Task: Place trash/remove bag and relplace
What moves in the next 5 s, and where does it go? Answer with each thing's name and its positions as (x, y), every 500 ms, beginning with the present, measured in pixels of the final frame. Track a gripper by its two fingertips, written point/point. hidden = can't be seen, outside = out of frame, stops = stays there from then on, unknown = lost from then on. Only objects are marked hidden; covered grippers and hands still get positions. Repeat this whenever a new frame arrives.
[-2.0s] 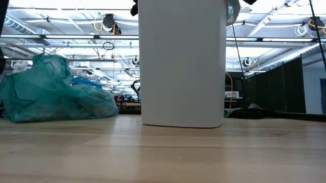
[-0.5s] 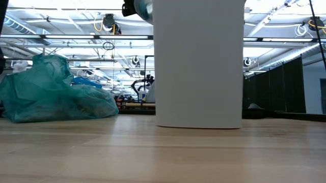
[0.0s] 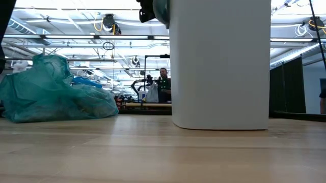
white trash bin: (220, 59) (224, 59) (228, 59) (230, 59) (230, 59) (230, 59) (232, 59) (237, 59) stops
pale translucent bin liner: (206, 8) (215, 7) (221, 6) (223, 6) (222, 5) (222, 5) (223, 5) (228, 5) stops
robot's left gripper: (164, 20)/(164, 20) outside outside (162, 7)/(163, 4) outside outside outside outside outside outside outside
robot's right gripper: (195, 26)/(195, 26) (195, 26)/(195, 26) (196, 27)/(196, 27) (197, 26)/(197, 26) (197, 27)/(197, 27) (199, 22)/(199, 22) (223, 4)/(223, 4) (247, 3)/(247, 3) (279, 19)/(279, 19) (292, 56)/(292, 56) (281, 38)/(281, 38)

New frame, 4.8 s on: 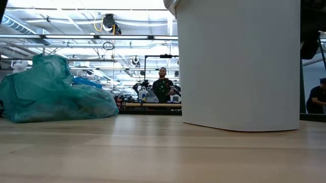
white trash bin: (239, 59) (237, 59) (227, 59) (218, 59) (212, 59) stops
pale translucent bin liner: (231, 5) (228, 6) (218, 6) (210, 6) (205, 6) stops
robot's right gripper: (284, 44)/(284, 44) (280, 32)/(280, 32) (268, 27)/(268, 27) (261, 24)/(261, 24) (257, 26)/(257, 26) (260, 29)/(260, 29) (258, 30)/(258, 30) (256, 31)/(256, 31) (255, 32)/(255, 32) (253, 31)/(253, 31) (252, 37)/(252, 37)

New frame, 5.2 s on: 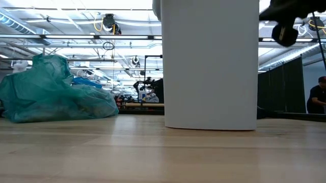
white trash bin: (210, 59) (210, 59) (207, 59) (205, 59) (205, 59) (203, 59) stops
robot's left gripper: outside outside outside (172, 1)/(172, 1) outside outside outside outside outside outside (164, 21)/(164, 21)
robot's right gripper: (255, 23)/(255, 23) (246, 6)/(246, 6) (242, 15)/(242, 15) (241, 29)/(241, 29) (241, 24)/(241, 24) (241, 24)/(241, 24) (241, 26)/(241, 26) (241, 23)/(241, 23) (239, 19)/(239, 19) (236, 20)/(236, 20) (236, 20)/(236, 20)

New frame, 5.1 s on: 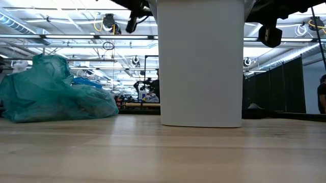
white trash bin: (201, 59) (201, 59) (198, 59) (200, 58) (216, 58) (225, 59) stops
pale translucent bin liner: (201, 9) (201, 9) (198, 11) (202, 11) (216, 12) (224, 13) stops
robot's left gripper: (164, 16)/(164, 16) (164, 18)/(164, 18) (169, 28)/(169, 28) (172, 26)/(172, 26) (170, 18)/(170, 18) (170, 20)/(170, 20) (154, 22)/(154, 22) (155, 19)/(155, 19) (160, 30)/(160, 30) (160, 30)/(160, 30) (167, 17)/(167, 17)
robot's right gripper: (236, 20)/(236, 20) (236, 20)/(236, 20) (236, 20)/(236, 20) (233, 36)/(233, 36) (242, 24)/(242, 24) (254, 40)/(254, 40) (263, 21)/(264, 31) outside (211, 3)/(211, 3) (204, 35)/(204, 35) (208, 52)/(208, 52)

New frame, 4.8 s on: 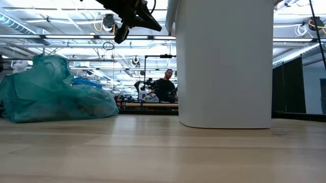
white trash bin: (225, 59) (226, 59) (230, 59) (231, 59) (231, 59) (233, 59) (235, 59) (236, 59) (237, 59) (233, 59) (206, 59)
pale translucent bin liner: (224, 13) (225, 13) (228, 13) (229, 13) (228, 13) (229, 13) (230, 13) (231, 13) (232, 13) (228, 13) (205, 12)
robot's left gripper: (160, 29)/(160, 29) (168, 21)/(168, 21) (180, 31)/(180, 31) (176, 17)/(176, 17) (151, 11)/(151, 11) outside outside outside outside (170, 0)/(170, 0) (161, 14)/(161, 14)
robot's right gripper: (201, 44)/(201, 44) (210, 58)/(210, 58) (213, 68)/(213, 68) (213, 68)/(213, 68) (212, 68)/(212, 68) (210, 66)/(210, 66) (210, 66)/(210, 66) (215, 30)/(215, 30) outside (251, 19)/(251, 19) (228, 21)/(228, 21)

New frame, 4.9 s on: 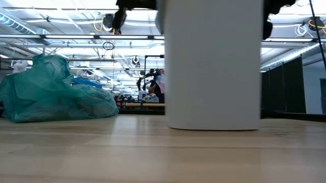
white trash bin: (213, 59) (187, 59) (201, 59) stops
pale translucent bin liner: (211, 13) (188, 11) (199, 11) (201, 11) (201, 11) (201, 11) (201, 11) (200, 11) (202, 11) (200, 12) (198, 13)
robot's left gripper: (168, 10)/(168, 10) (144, 10)/(144, 10) (152, 8)/(152, 8) (152, 7)/(152, 7) (152, 7)/(152, 7) (152, 6)/(152, 6) (152, 6)/(152, 6) (152, 7)/(152, 7) (154, 16)/(154, 16) (152, 19)/(152, 19) (135, 11)/(135, 11)
robot's right gripper: (233, 23)/(233, 23) (226, 22)/(226, 22) (242, 8)/(242, 8) (244, 16)/(244, 16) (224, 34)/(224, 34) (247, 17)/(247, 17) outside (265, 26)/(265, 26) (242, 21)/(242, 21) (233, 31)/(233, 31) (239, 47)/(239, 47)

